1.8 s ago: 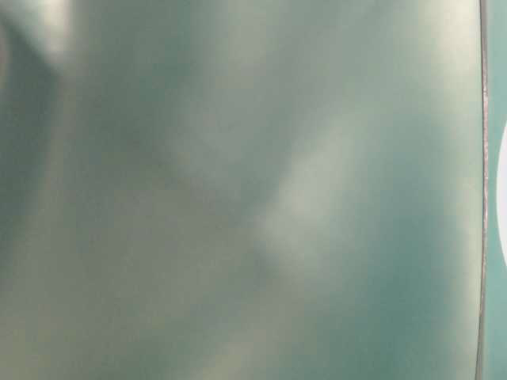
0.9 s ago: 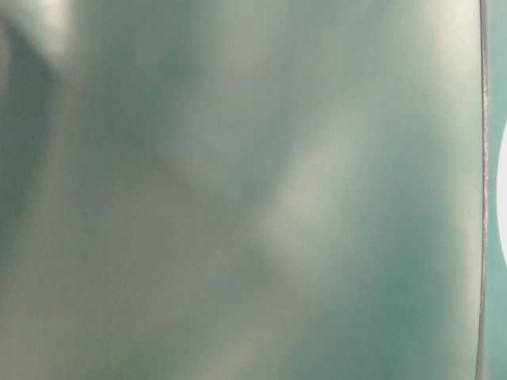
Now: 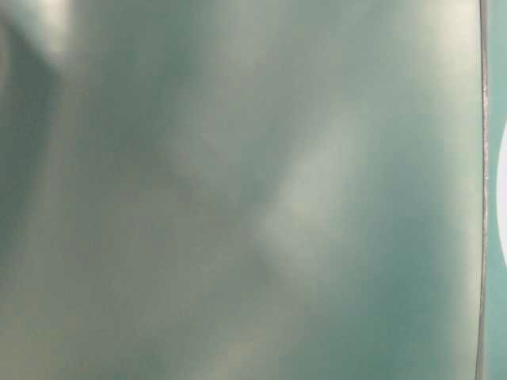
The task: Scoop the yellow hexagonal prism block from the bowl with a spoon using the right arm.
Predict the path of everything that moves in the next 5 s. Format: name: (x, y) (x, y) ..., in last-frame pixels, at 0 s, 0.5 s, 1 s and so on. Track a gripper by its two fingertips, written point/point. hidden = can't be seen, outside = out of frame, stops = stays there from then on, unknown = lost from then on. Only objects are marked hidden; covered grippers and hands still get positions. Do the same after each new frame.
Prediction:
red plastic spoon: hidden hidden hidden hidden hidden hidden hidden hidden hidden (458, 46) (480, 65)

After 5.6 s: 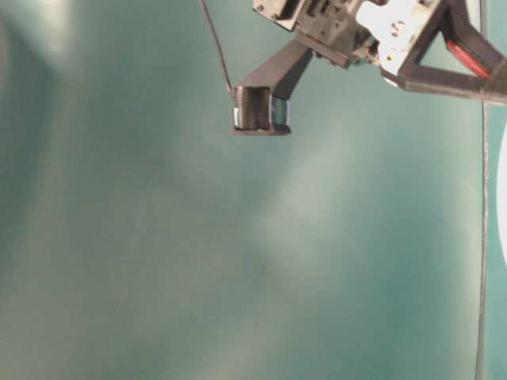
red plastic spoon: (505, 89) (505, 130) (503, 163) (501, 173) (502, 173) (504, 172) (504, 167) (504, 150) (505, 134) (505, 129) (505, 133)
black two-finger gripper: outside outside (503, 164)/(504, 160) (492, 172)/(495, 167) (494, 172)/(497, 166) (497, 171)/(500, 166) (501, 168)/(503, 163) (505, 165)/(505, 160) outside outside outside

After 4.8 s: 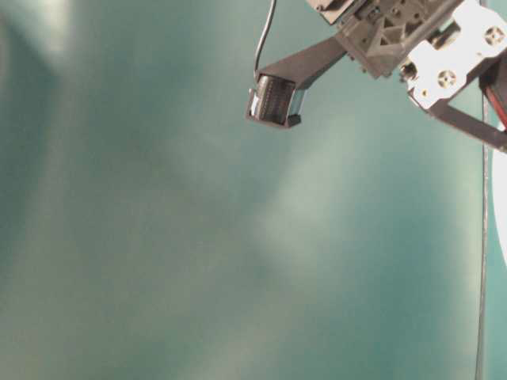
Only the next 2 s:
red plastic spoon: (505, 125) (462, 136) (366, 135) (341, 141) (315, 148)
yellow hexagonal prism block: hidden hidden (371, 203) (346, 211) (320, 220)
black two-finger gripper: outside outside (341, 104)/(353, 99) (316, 112)/(329, 107) (292, 120)/(306, 116)

